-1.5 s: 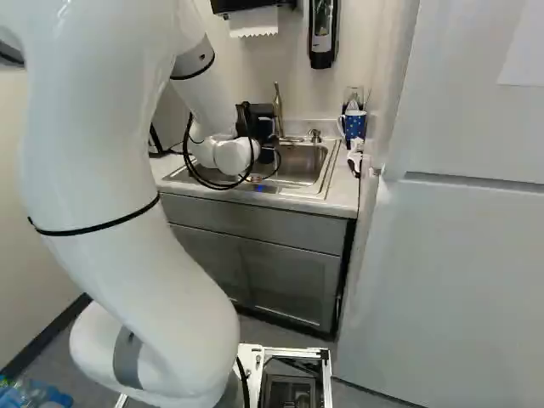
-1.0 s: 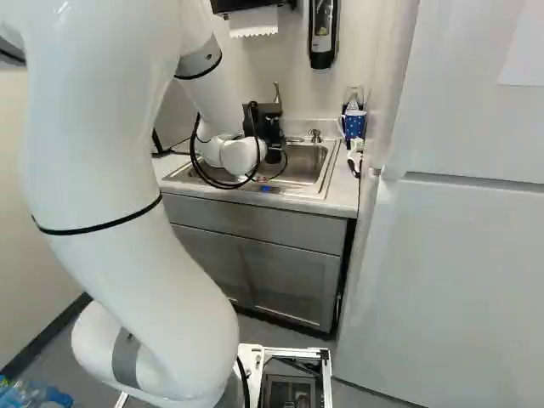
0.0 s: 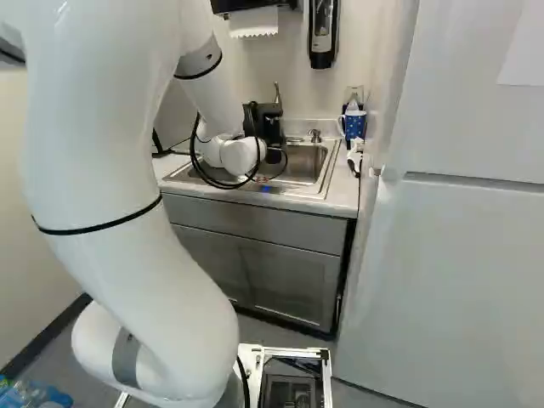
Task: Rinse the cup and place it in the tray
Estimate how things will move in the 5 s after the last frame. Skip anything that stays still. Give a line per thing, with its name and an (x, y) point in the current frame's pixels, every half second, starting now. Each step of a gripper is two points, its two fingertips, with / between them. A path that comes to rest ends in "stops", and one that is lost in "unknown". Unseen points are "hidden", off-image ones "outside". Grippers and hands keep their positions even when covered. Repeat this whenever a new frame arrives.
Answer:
dark blue cup: (272, 145) (272, 145) (272, 145) (272, 145) (272, 145) (272, 145) (272, 145) (272, 145) (272, 145) (267, 145) (255, 145)
black robot gripper: (260, 139)/(283, 139) (260, 139)/(283, 139) (260, 139)/(283, 139) (260, 139)/(283, 139) (260, 139)/(283, 139) (260, 139)/(283, 139) (260, 139)/(283, 139) (260, 139)/(283, 139) (260, 139)/(283, 139) (255, 139)/(278, 139) (243, 139)/(266, 139)

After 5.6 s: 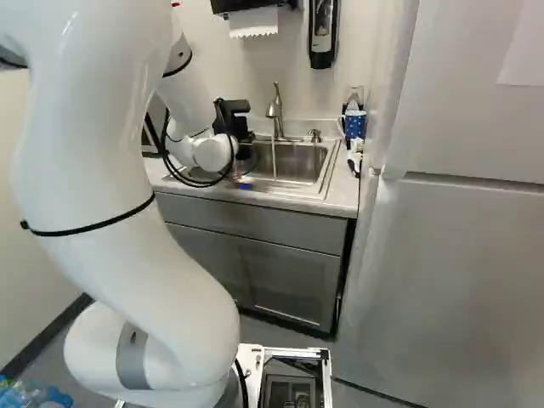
dark blue cup: (242, 142) (236, 138) (228, 133) (220, 131) (212, 132) (211, 130) (210, 129) (210, 127) stops
black robot gripper: (230, 136)/(253, 136) (224, 132)/(247, 131) (217, 127)/(240, 126) (209, 125)/(232, 125) (203, 125)/(225, 128) (202, 122)/(223, 131) (203, 120)/(220, 134) (205, 117)/(217, 136) (207, 115)/(215, 136) (209, 113)/(212, 136) (211, 113)/(209, 135)

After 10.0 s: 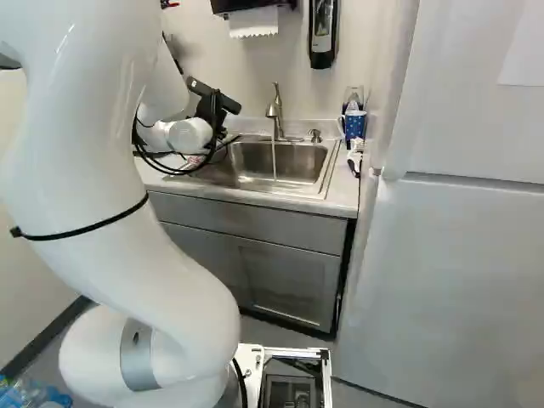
black robot gripper: (202, 122)/(223, 132) (202, 124)/(224, 129) (202, 126)/(225, 126) (202, 126)/(225, 123) (199, 121)/(222, 119) (196, 120)/(219, 119) (192, 124)/(215, 123) (190, 127)/(212, 125) (190, 128)/(212, 127) (188, 128)/(213, 126) (185, 125)/(216, 123)

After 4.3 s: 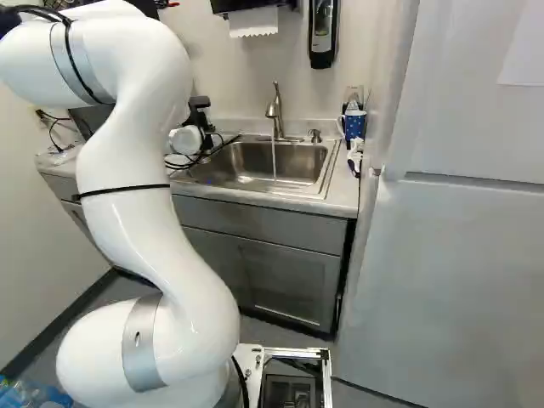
black robot gripper: (190, 129)/(212, 127) (186, 126)/(215, 124) (182, 123)/(217, 121) (180, 118)/(218, 116) (179, 112)/(217, 110) (178, 104)/(216, 103) (181, 98)/(220, 97) (189, 92)/(229, 90) (198, 85)/(239, 83) (209, 76)/(250, 74) (221, 68)/(261, 66)

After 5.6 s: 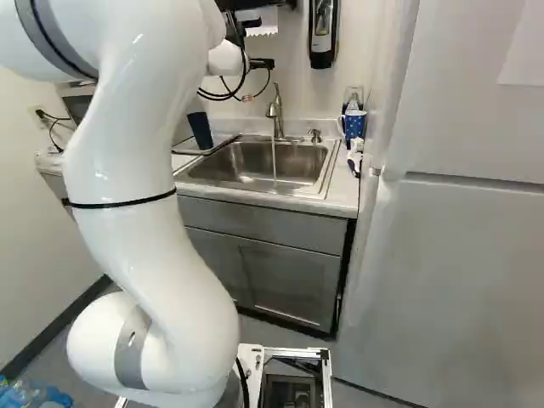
black robot gripper: (234, 65)/(272, 65) (238, 70)/(275, 70) (241, 75)/(277, 75) (236, 81)/(275, 79) (232, 84)/(272, 81) (231, 86)/(271, 82) (231, 87)/(271, 83) (234, 89)/(275, 87) (239, 95)/(280, 93) (240, 116)/(283, 112) (240, 126)/(283, 123)

